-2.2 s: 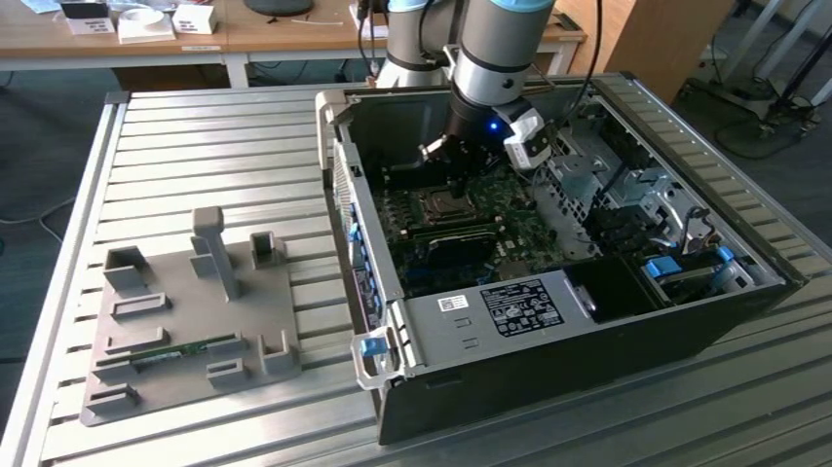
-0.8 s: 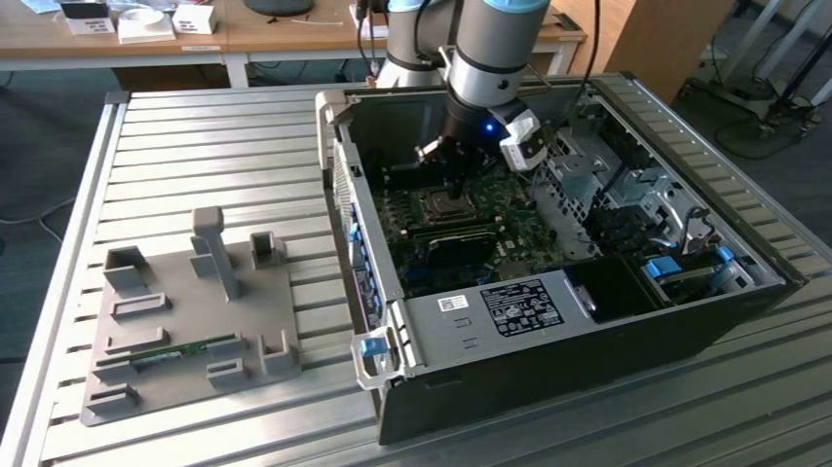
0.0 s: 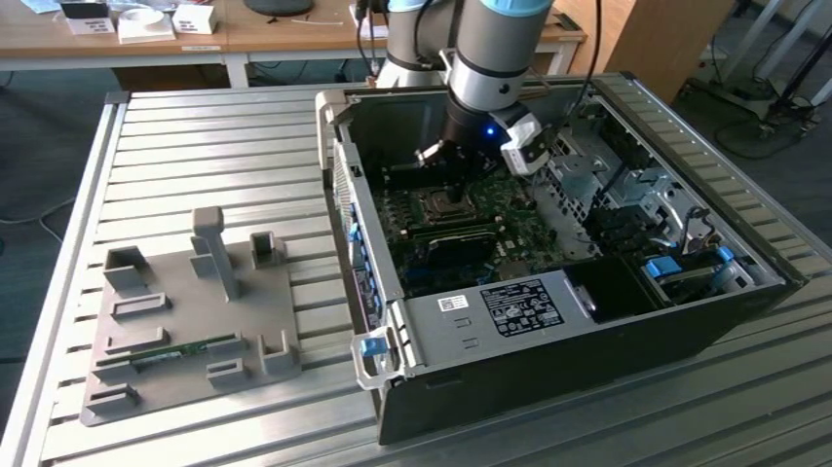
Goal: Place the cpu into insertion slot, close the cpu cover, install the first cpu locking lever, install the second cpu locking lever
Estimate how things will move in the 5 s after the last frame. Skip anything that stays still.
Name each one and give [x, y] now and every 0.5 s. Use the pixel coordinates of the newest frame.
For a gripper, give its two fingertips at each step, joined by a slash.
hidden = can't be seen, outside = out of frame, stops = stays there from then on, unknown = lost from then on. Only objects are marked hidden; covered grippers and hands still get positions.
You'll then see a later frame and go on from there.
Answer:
black robot gripper: [452, 201]/[458, 201] [448, 203]/[454, 203] [445, 205]/[450, 205] [444, 205]/[449, 205] [443, 206]/[448, 206] [442, 206]/[447, 206] [442, 208]/[447, 208] [441, 210]/[447, 210] [440, 212]/[445, 212] stops

